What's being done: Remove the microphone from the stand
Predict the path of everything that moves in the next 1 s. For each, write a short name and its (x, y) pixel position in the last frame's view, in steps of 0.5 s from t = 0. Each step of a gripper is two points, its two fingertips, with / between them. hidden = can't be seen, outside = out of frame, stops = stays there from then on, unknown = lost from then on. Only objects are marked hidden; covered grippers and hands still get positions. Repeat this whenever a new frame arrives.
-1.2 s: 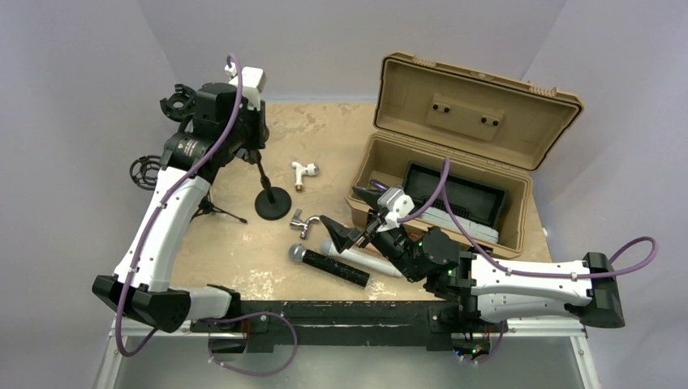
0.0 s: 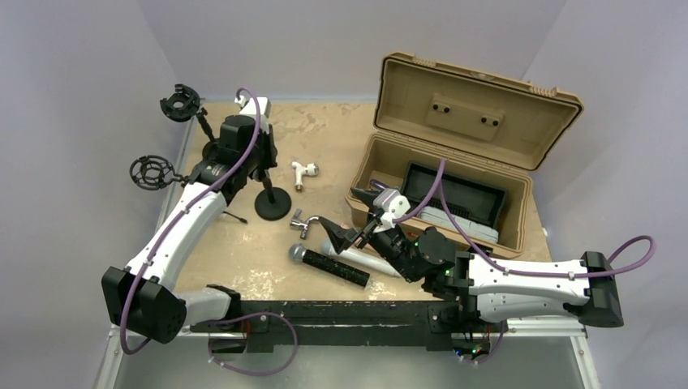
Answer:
robot's left gripper: (272, 152)/(277, 152) (261, 149)/(285, 152) (227, 146)/(259, 157)
robot's right gripper: (320, 216)/(350, 188) (319, 218)/(349, 191) (375, 177)/(411, 170)

